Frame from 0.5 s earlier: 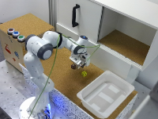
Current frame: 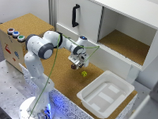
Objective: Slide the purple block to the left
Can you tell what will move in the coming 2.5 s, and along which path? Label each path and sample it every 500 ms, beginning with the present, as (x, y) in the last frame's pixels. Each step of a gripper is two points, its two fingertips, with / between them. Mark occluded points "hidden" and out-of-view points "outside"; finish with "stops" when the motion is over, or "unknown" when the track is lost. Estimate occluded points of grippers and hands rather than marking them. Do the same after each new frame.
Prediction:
dark purple block: (73, 66) (72, 66) (69, 64) (66, 62) (63, 60) (61, 58)
gripper: (79, 65)/(79, 65) (76, 64)/(76, 64) (73, 62)/(73, 62) (69, 60)/(69, 60) (66, 57)/(66, 57) (64, 56)/(64, 56)

